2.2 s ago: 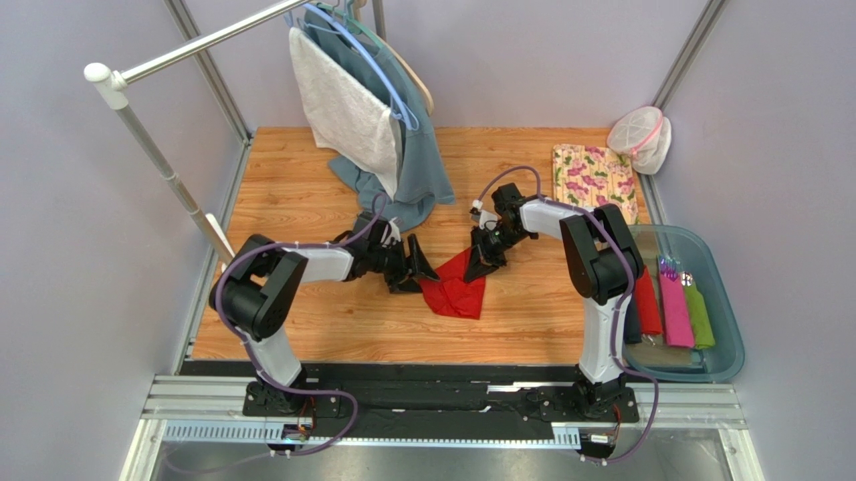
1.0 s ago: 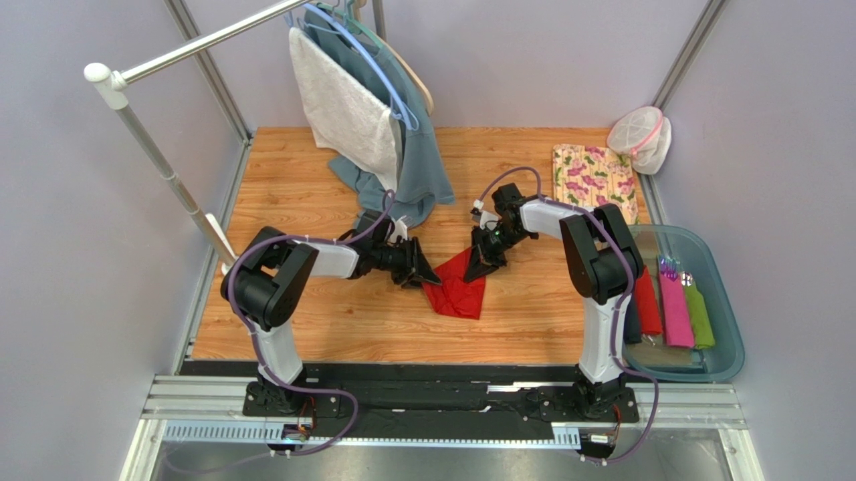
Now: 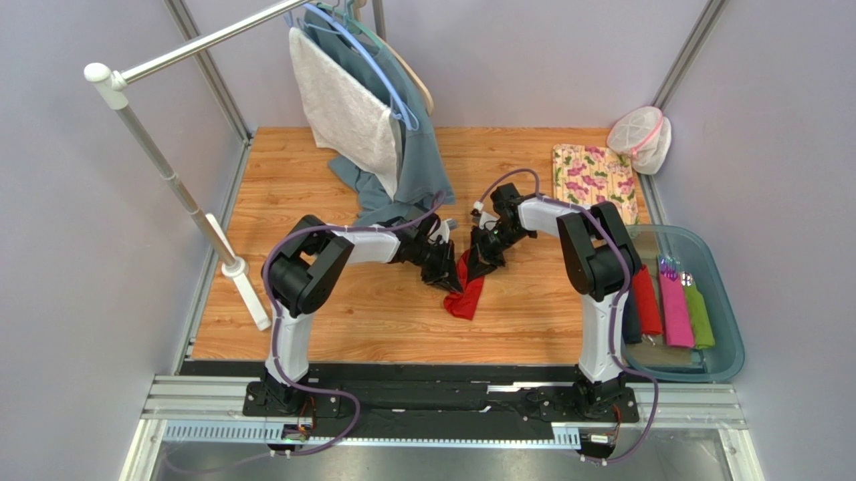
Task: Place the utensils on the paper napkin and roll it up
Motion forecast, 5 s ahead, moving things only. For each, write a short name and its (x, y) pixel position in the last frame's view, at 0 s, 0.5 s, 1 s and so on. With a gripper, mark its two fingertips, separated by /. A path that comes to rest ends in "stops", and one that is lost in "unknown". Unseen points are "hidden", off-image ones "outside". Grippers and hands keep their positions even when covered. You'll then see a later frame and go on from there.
robot's left gripper: (462, 292)/(462, 292) (459, 290)/(459, 290) (459, 289)/(459, 289) (460, 288)/(460, 288) (469, 285)/(469, 285) (489, 290)/(489, 290) (489, 297)/(489, 297) stops
robot's right gripper: (464, 281)/(464, 281) (472, 265)/(472, 266) (476, 264)/(476, 264) (475, 269)/(475, 269) (474, 269)/(474, 269) (474, 270)/(474, 270) (475, 269)/(475, 269) (491, 253)/(491, 254) (487, 259)/(488, 260) (480, 268)/(484, 270) (483, 271)/(483, 271)

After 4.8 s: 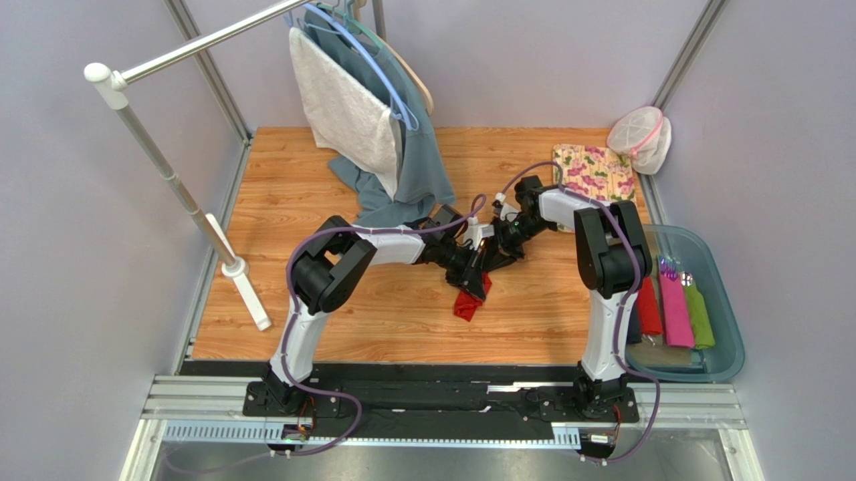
robot's left gripper: (484, 298)/(484, 298) (483, 294)/(488, 295) (479, 276)/(482, 277) (471, 309)/(472, 310) stops
robot's right gripper: (482, 270)/(483, 270) (483, 272)/(483, 272) (483, 273)/(483, 273) (483, 273)/(483, 273) (483, 272)/(483, 272) (483, 272)/(483, 272) (482, 271)/(482, 271) (484, 251)/(487, 253) (482, 286)/(483, 287) stops

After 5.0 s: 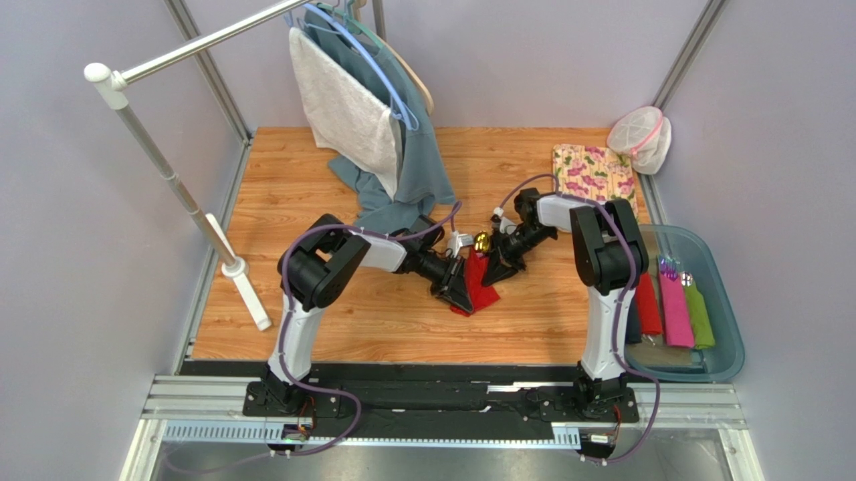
red paper napkin: (476, 283) (476, 283) (475, 283) (473, 283) (469, 279) (472, 271) (478, 252) (474, 241) (459, 245) stops
gold spoon: (475, 269) (473, 267) (472, 267) (470, 266) (467, 263) (470, 254) (470, 237) (463, 225) (444, 228) (435, 235) (435, 234)
dark metal knife: hidden hidden hidden hidden hidden hidden (473, 239) (467, 225) (448, 228) (441, 233) (440, 231)
robot's left gripper: (470, 309)/(472, 309) (470, 308)/(470, 308) (470, 308)/(470, 308) (470, 308)/(470, 308) (460, 281)/(469, 281) (429, 253)/(448, 257) (416, 223)/(441, 232) (398, 213)/(421, 232) (412, 235)/(423, 265) (431, 229)/(432, 263) (435, 223)/(434, 252)
robot's right gripper: (485, 284)/(485, 284) (481, 264)/(491, 268) (476, 269)/(486, 273) (477, 271)/(477, 271) (474, 264)/(474, 264) (475, 255)/(475, 255) (476, 238)/(476, 238) (470, 225)/(470, 225) (456, 230)/(456, 230) (447, 239)/(447, 239) (447, 239)/(447, 239)

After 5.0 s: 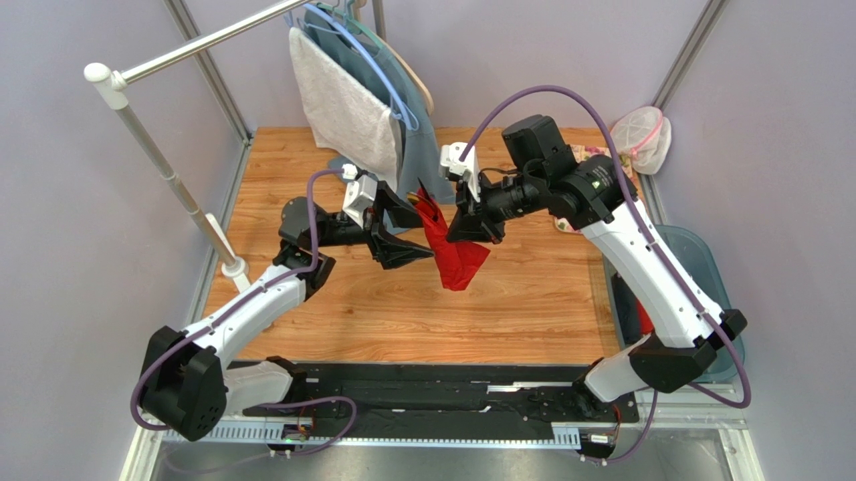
red paper napkin: (452, 247) (449, 247) (449, 243) (444, 225) (441, 209) (440, 207) (437, 206) (432, 203) (428, 201) (434, 186) (435, 181)
gold spoon: (435, 234) (432, 236) (431, 234) (427, 213) (422, 197) (419, 195) (417, 193) (417, 192) (419, 190) (424, 175) (426, 170)
dark metal knife: (440, 231) (435, 232) (433, 232) (432, 211) (428, 196) (425, 193) (423, 191) (423, 191) (424, 189) (427, 175) (428, 170)
robot's left gripper: (435, 223)/(435, 251) (441, 220)/(440, 246) (444, 230)/(443, 237) (442, 218)/(442, 218) (435, 194)/(435, 194) (432, 191)/(432, 191) (431, 190)/(431, 190) (432, 191)/(432, 191) (435, 193)/(435, 193) (435, 173)/(435, 173) (433, 167)/(433, 167)
robot's right gripper: (447, 238)/(447, 238) (444, 238)/(444, 238) (445, 232)/(445, 232) (447, 233)/(454, 209) (481, 209)/(492, 198) (478, 218)/(485, 205) (473, 215)/(474, 213) (454, 207)/(454, 207) (432, 220)/(432, 220) (472, 192)/(479, 185) (460, 199)/(480, 177)

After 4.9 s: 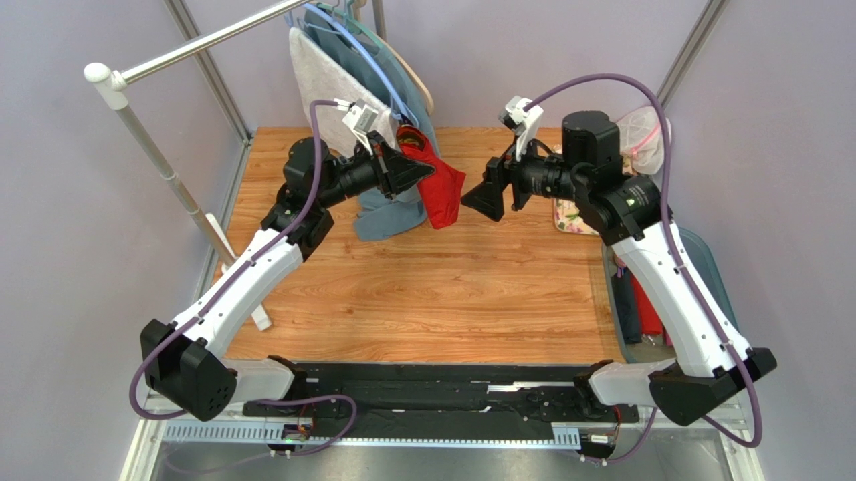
red paper napkin: (435, 180) (433, 182) (436, 184) (436, 184) (437, 185) (436, 182) (432, 172) (430, 165) (432, 163) (431, 166) (432, 171)
gold spoon: (425, 170) (428, 172) (427, 174) (427, 172) (426, 171) (424, 166) (422, 154) (421, 146) (423, 144) (423, 147) (424, 155)
dark metal knife: (428, 170) (429, 171) (431, 171) (432, 171) (433, 171) (432, 167) (430, 155) (429, 147) (431, 146) (432, 147) (434, 154)
robot's right gripper: (463, 198)/(483, 176) (432, 207)/(445, 186) (431, 208)/(442, 190) (433, 212)/(438, 200) (432, 210)/(432, 209) (430, 206)/(431, 204) (423, 193)/(424, 192) (422, 189)/(423, 187) (424, 187)/(424, 186) (424, 194)/(428, 182) (438, 157)/(443, 146)

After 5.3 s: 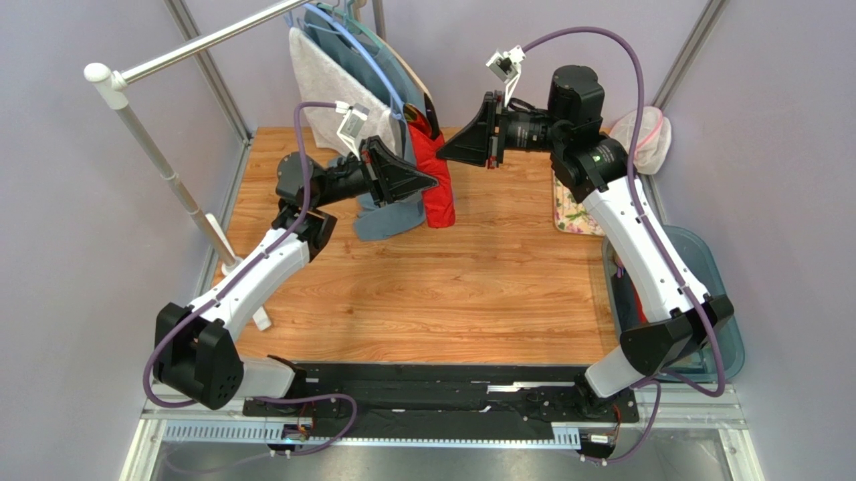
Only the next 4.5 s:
red paper napkin: (432, 174) (432, 174) (433, 171) (436, 167) (439, 162) (440, 163) (444, 164) (445, 164) (446, 166) (486, 183)
gold spoon: (425, 159) (425, 159) (426, 156) (429, 151) (434, 145) (435, 145) (439, 146) (440, 146) (441, 147) (481, 167)
dark metal knife: (435, 158) (436, 158) (435, 153) (439, 150) (445, 144) (446, 144) (448, 145) (449, 146) (451, 147) (491, 167)
robot's right gripper: (437, 152)/(437, 152) (438, 171)/(440, 168) (441, 187)/(446, 179) (442, 200)/(447, 192) (443, 207)/(448, 200) (445, 164)/(451, 157) (437, 153)/(440, 151) (437, 150)/(437, 150) (435, 154)/(435, 154) (464, 171)/(465, 171)

